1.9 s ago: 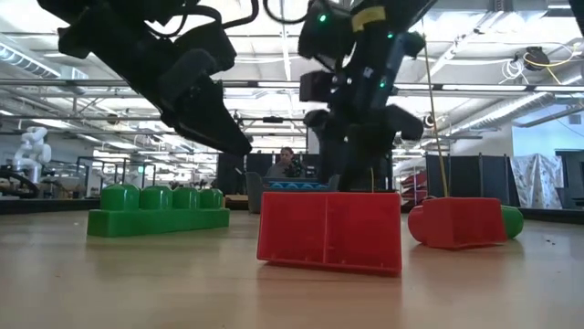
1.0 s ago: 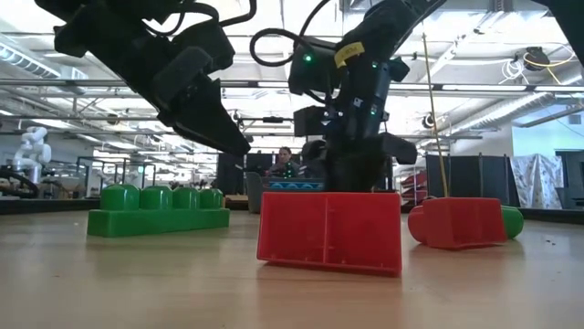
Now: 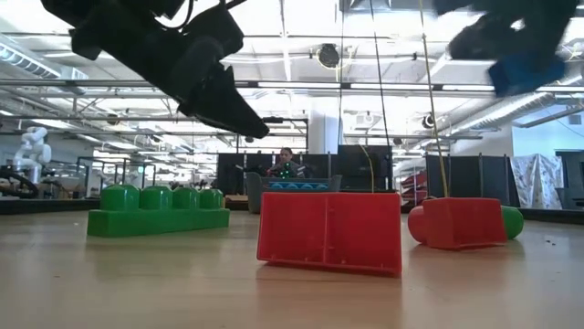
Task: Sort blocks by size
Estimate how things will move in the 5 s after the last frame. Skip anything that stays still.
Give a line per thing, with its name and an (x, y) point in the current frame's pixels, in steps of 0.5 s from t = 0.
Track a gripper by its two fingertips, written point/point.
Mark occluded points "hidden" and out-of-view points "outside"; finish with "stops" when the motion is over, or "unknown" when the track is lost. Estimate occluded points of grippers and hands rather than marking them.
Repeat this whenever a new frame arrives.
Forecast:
red block: (457, 223) (457, 223) (457, 223) (457, 223) (457, 223) (456, 223) (455, 223) (424, 205) (349, 162) hidden hidden
robot's left gripper: (265, 133)/(268, 130) (280, 121)/(283, 114) (327, 112)/(328, 98) (409, 124)/(431, 95) (433, 178)/(486, 156) (430, 215)/(491, 212) (433, 223)/(471, 223) (414, 227)/(439, 228) (333, 166)/(345, 164) (168, 79)/(164, 70) outside
robot's right gripper: (542, 72)/(522, 85) outside outside outside outside outside outside outside (580, 46)/(565, 55) (489, 91)/(489, 90) (443, 107)/(450, 105)

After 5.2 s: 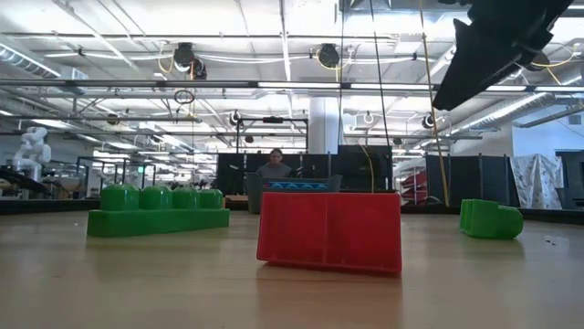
red block: (329, 231) (329, 231) (329, 231) (329, 231) (329, 231) (329, 231) (325, 229) (321, 228) (272, 200) (90, 91) hidden
robot's left gripper: outside outside outside (12, 72)/outside (201, 51)/(159, 11) (298, 132)/(267, 115) (343, 229)/(312, 243) (342, 251)/(330, 262) (285, 238)/(269, 240) (89, 111)/(52, 92) outside
robot's right gripper: (437, 106)/(445, 106) (433, 103)/(442, 106) (451, 97)/(456, 103) (454, 96)/(459, 102) (459, 89)/(463, 98) (460, 87)/(464, 96) stops

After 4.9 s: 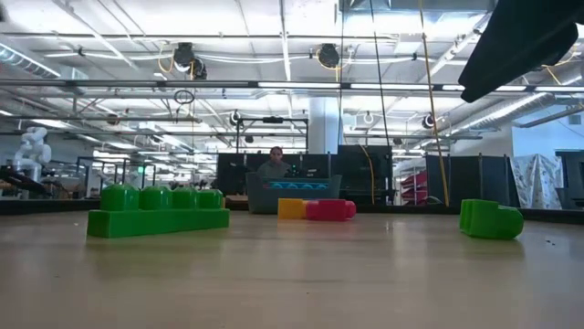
small light green block: (491, 219) (491, 219) (491, 219) (491, 219) (491, 219) (491, 219) (491, 219) (491, 219) (491, 219) (412, 217) (412, 217)
robot's left gripper: outside outside outside outside (128, 116)/(107, 124) (260, 114)/(259, 115) (296, 138)/(295, 142) (322, 138)/(322, 137) (330, 168)/(330, 169) (337, 160)/(340, 156) (358, 150)/(355, 149)
robot's right gripper: (463, 86)/(465, 97) (461, 82)/(463, 95) (456, 76)/(459, 92) (427, 88)/(433, 97) (417, 165)/(425, 163) (401, 174)/(406, 169) (391, 176)/(395, 169) (486, 176)/(476, 173) (520, 207)/(508, 205) (366, 165)/(365, 167) (442, 203)/(435, 203)

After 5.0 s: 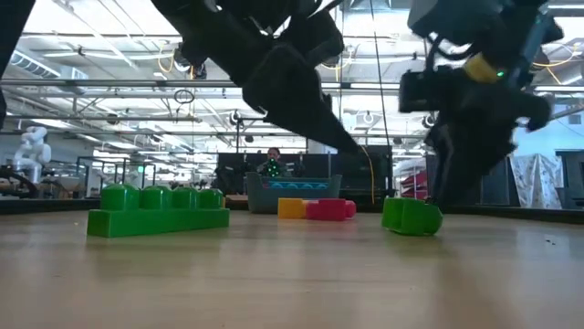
small light green block: (412, 217) (320, 200) (385, 214) (402, 218) (395, 217) (385, 217) (378, 218) (374, 218) (355, 218) (346, 218) (335, 210)
robot's left gripper: (358, 150)/(355, 149) (342, 168)/(340, 168) (329, 173)/(339, 171) (384, 170)/(409, 159) (401, 197)/(443, 183) (388, 213)/(427, 213) (382, 194)/(405, 199) (351, 203)/(368, 211) (342, 210)/(358, 218) (342, 209)/(358, 217) (325, 221)/(340, 227)
robot's right gripper: (442, 203)/(435, 203) (336, 201)/(336, 202) (355, 180)/(356, 181) (416, 162)/(418, 164) (454, 189)/(454, 188) (443, 179)/(438, 177) (439, 168)/(415, 166) (406, 219)/(381, 209) (381, 223)/(368, 217) (372, 220)/(367, 218) (358, 203)/(355, 201)

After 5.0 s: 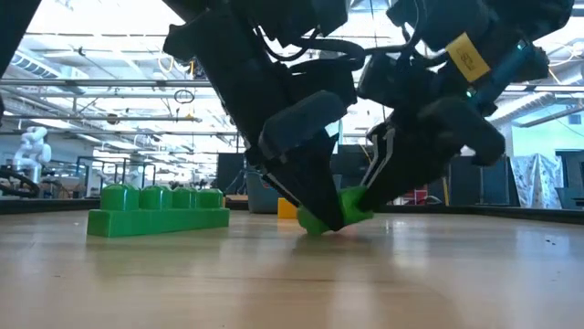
small light green block: (335, 210) (341, 203) (296, 161) (260, 127) (212, 113) (102, 69) (1, 79) hidden hidden hidden hidden
robot's left gripper: (325, 221)/(340, 227) (328, 219)/(340, 223) (288, 172)/(295, 175) (255, 138)/(259, 137) (212, 134)/(212, 135) (121, 87)/(113, 79) outside outside outside outside outside
robot's right gripper: (358, 203)/(355, 201) (362, 180)/(358, 177) (380, 178)/(377, 174) (394, 183)/(390, 179) (398, 187)/(396, 183) (373, 208)/(372, 202) (304, 154)/(307, 158) (288, 157)/(296, 155) (282, 160)/(287, 162) (204, 164)/(197, 158) (201, 226)/(184, 212)

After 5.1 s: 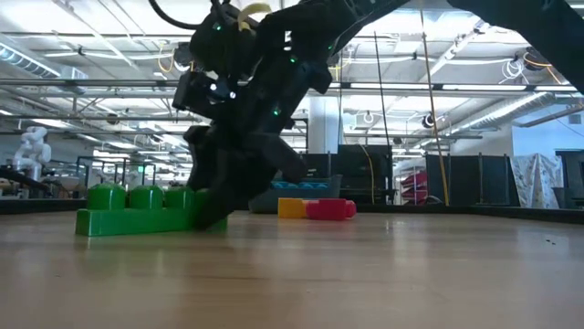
long green four-stud block: (151, 211) (155, 191) (149, 155) (135, 110) (133, 101) (145, 105) (186, 118) (264, 120) (282, 144) (290, 174) (290, 175)
robot's left gripper: outside (6, 84)/outside (92, 81)/(71, 69) (118, 89)/(104, 81) (121, 105)/(114, 99) (130, 109)/(126, 107) (165, 117)/(166, 119) (249, 122)/(250, 122) (270, 145)/(273, 147) (279, 171)/(282, 174) (281, 161)/(286, 165)
robot's right gripper: (204, 228)/(189, 216) (200, 219)/(194, 214) (185, 138)/(182, 139) (168, 117)/(167, 119) (169, 116)/(168, 118) (173, 106)/(171, 109) (296, 127)/(287, 130) (367, 181)/(360, 184) (360, 185)/(357, 186) (356, 185)/(356, 188) (335, 166)/(341, 168)

